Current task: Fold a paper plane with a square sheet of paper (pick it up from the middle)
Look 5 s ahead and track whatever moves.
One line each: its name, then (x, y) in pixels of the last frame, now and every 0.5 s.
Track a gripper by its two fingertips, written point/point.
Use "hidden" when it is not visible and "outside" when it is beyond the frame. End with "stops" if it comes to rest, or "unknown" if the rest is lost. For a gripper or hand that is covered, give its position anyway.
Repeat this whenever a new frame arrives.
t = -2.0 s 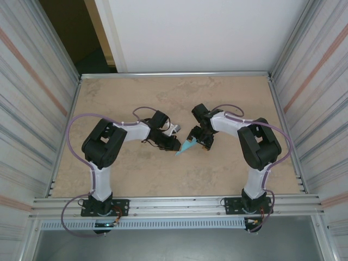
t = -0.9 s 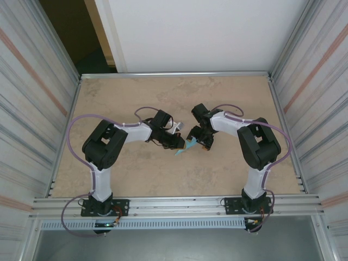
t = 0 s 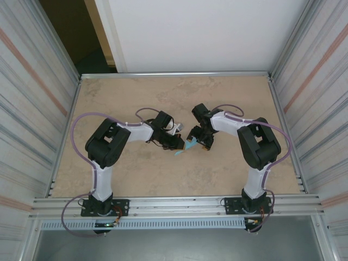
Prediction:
robot's right gripper: (191, 143)/(203, 149) (191, 141)/(202, 147) (189, 136)/(194, 138) (188, 140)/(190, 140) (190, 141)/(191, 142) (191, 143)/(191, 143) (191, 143)/(191, 143) (196, 140)/(196, 140) (205, 136)/(205, 137) (213, 129)/(213, 129) (191, 139)/(192, 139)

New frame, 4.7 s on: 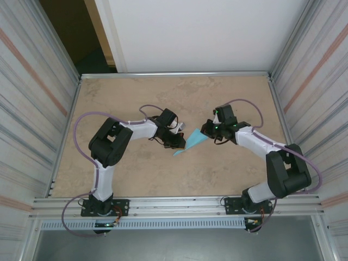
robot's left gripper: (185, 148)/(185, 148) (185, 149)/(185, 148) (184, 150)/(185, 150) (184, 149)/(185, 149) (182, 149)/(182, 149) (179, 151)/(179, 151) (172, 156)/(172, 156) (167, 149)/(168, 149) (143, 129)/(159, 129) (133, 128)/(152, 128) (135, 129)/(153, 130)
robot's right gripper: (202, 130)/(203, 131) (190, 142)/(191, 142) (189, 142)/(189, 142) (188, 141)/(188, 141) (188, 141)/(188, 142) (188, 141)/(188, 142) (188, 142)/(188, 142) (186, 140)/(189, 141) (192, 126)/(203, 131) (188, 135)/(198, 141) (192, 139)/(195, 142)

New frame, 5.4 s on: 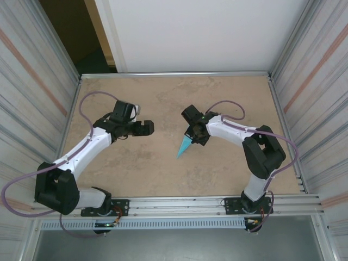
light blue paper plane: (190, 141) (182, 138) (173, 143) (174, 143) (175, 143) (174, 143) (172, 143) (172, 143) (172, 143) (173, 141) (175, 138)
robot's left gripper: (134, 129)/(151, 128) (130, 131)/(142, 124) (140, 138)/(149, 131) (156, 149)/(162, 144) (165, 144)/(168, 142) (165, 142)/(165, 142) (163, 143)/(164, 143) (163, 143)/(164, 143) (163, 143)/(164, 143) (163, 143)/(164, 143) (158, 141)/(162, 138)
robot's right gripper: (195, 138)/(195, 138) (176, 125)/(176, 125) (176, 139)/(176, 139) (183, 141)/(183, 141) (184, 142)/(184, 142) (187, 141)/(187, 142) (179, 138)/(187, 139) (168, 148)/(177, 148) (165, 148)/(174, 148) (170, 149)/(176, 149) (172, 150)/(176, 150)

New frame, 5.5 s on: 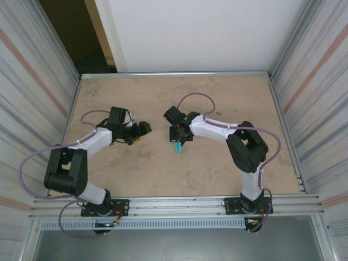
light blue paper plane: (177, 135) (185, 119) (185, 119) (185, 120) (185, 114) (188, 113) stops
robot's left gripper: (141, 138)/(151, 131) (136, 138)/(149, 131) (136, 139)/(150, 131) (136, 140)/(150, 132) (136, 140)/(150, 132) (136, 135)/(150, 128) (116, 123)/(131, 115) (96, 126)/(114, 120) (102, 124)/(120, 123) (107, 123)/(124, 123) (109, 122)/(127, 124)
robot's right gripper: (177, 138)/(178, 138) (185, 122)/(186, 122) (185, 127)/(189, 127) (185, 127)/(191, 127) (184, 122)/(192, 122) (185, 118)/(194, 119) (214, 105)/(233, 111) (251, 126)/(269, 135) (243, 122)/(261, 128) (236, 121)/(253, 125) (236, 121)/(253, 125)

